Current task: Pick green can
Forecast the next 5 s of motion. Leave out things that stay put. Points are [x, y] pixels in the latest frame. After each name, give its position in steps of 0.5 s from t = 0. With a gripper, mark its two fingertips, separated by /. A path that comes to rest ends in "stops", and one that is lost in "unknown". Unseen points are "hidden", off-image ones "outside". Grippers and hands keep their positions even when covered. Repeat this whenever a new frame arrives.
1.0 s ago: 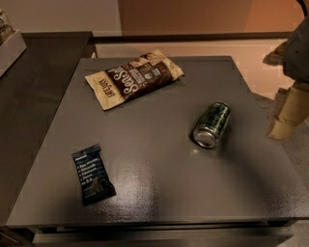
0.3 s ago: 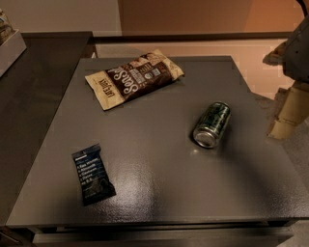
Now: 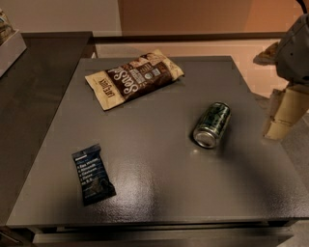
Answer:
green can: [212, 125] [212, 125] [212, 125] [212, 125] [212, 125] [212, 125] [212, 125] [212, 125] [213, 126] [214, 112] [215, 91]
robot gripper: [253, 61]/[267, 140] [232, 61]/[256, 138] [213, 61]/[253, 133] [201, 67]/[253, 133] [192, 78]/[251, 135] [185, 92]/[250, 138] [186, 104]/[246, 144] [189, 115]/[238, 146] [196, 123]/[226, 142] [198, 108]/[225, 129] [199, 86]/[225, 109]

